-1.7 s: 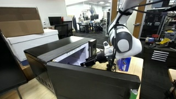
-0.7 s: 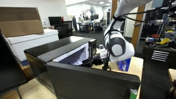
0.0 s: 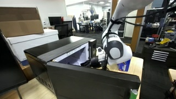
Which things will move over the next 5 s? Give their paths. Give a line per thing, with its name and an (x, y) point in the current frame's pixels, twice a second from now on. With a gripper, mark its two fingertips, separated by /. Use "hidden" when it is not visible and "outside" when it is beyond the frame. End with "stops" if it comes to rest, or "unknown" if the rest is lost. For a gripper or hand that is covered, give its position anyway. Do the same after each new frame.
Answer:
blue snack packet: hidden hidden hidden hidden hidden hidden hidden hidden hidden (73, 64) (85, 67)
gripper: (80, 66)/(75, 71) (78, 67)/(72, 72) (78, 67)/(72, 72) (78, 67)/(72, 72) (77, 66)/(72, 71) (79, 67)/(74, 72) (78, 67)/(73, 71) (74, 69)/(72, 71) (72, 67)/(72, 67) (75, 59)/(75, 59) (89, 65)/(89, 65)

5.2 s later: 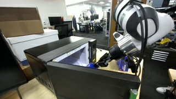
blue snack packet: (89, 68) (96, 64) (97, 65) (106, 71) (111, 64) (113, 54) hidden hidden hidden hidden hidden
gripper: (94, 66)/(94, 66) (100, 60)/(100, 60) (101, 61)/(101, 61) (108, 67)/(108, 67) (111, 55)/(111, 55) (113, 43)/(113, 43) (113, 42)/(115, 42) (114, 51)/(121, 55) (117, 55)/(121, 63) (119, 62)/(120, 70) (121, 68)/(120, 76)

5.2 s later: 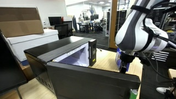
blue snack packet: hidden hidden (119, 75) (118, 73) (118, 67) (117, 56) (117, 44) (121, 41) (124, 45) (119, 48) (117, 45)
gripper: (120, 70)/(119, 78) (120, 73)/(119, 81) (119, 74)/(118, 80) (116, 74)/(116, 76) (115, 70)/(115, 71) (113, 57)/(113, 57) (114, 44)/(115, 44) (120, 42)/(122, 42) (124, 47)/(126, 47) (119, 50)/(120, 50) (117, 47)/(119, 47)

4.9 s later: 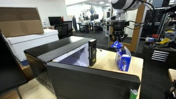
blue snack packet: (117, 45) (119, 44) (120, 43) (121, 43) (121, 43) (121, 43) (121, 43) (121, 43) (121, 43) (120, 43) (122, 44)
gripper: (117, 47)/(118, 47) (119, 46)/(120, 46) (120, 45)/(122, 45) stops

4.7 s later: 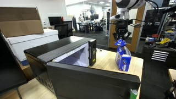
blue snack packet: (120, 43) (123, 45) (125, 43) (126, 43) (126, 44) (124, 47) (126, 49) (128, 50) (125, 46) (123, 42) (123, 41)
gripper: (120, 45)/(122, 45) (122, 46)/(123, 46) (124, 44)/(126, 44) (126, 44)/(128, 44) (126, 45)/(128, 45) (123, 49)/(125, 49) (126, 50)/(127, 50) (128, 51)/(130, 51) (125, 48)/(126, 47) (124, 43)/(125, 42) (123, 43)/(125, 43)

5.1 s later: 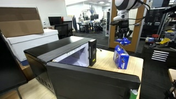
blue snack packet: (123, 42) (126, 42) (127, 42) (128, 42) (129, 41) (128, 41) (126, 41) (120, 44) (118, 46) (117, 47) (119, 44)
gripper: (124, 43)/(125, 43) (126, 43)/(127, 43) (128, 43)/(129, 42) (129, 42)/(131, 41) (130, 43)/(131, 42) (130, 42)/(131, 42) (127, 41)/(128, 41) (120, 45)/(122, 45) (119, 48)/(120, 48) (117, 48)/(118, 48) (118, 45)/(120, 45)

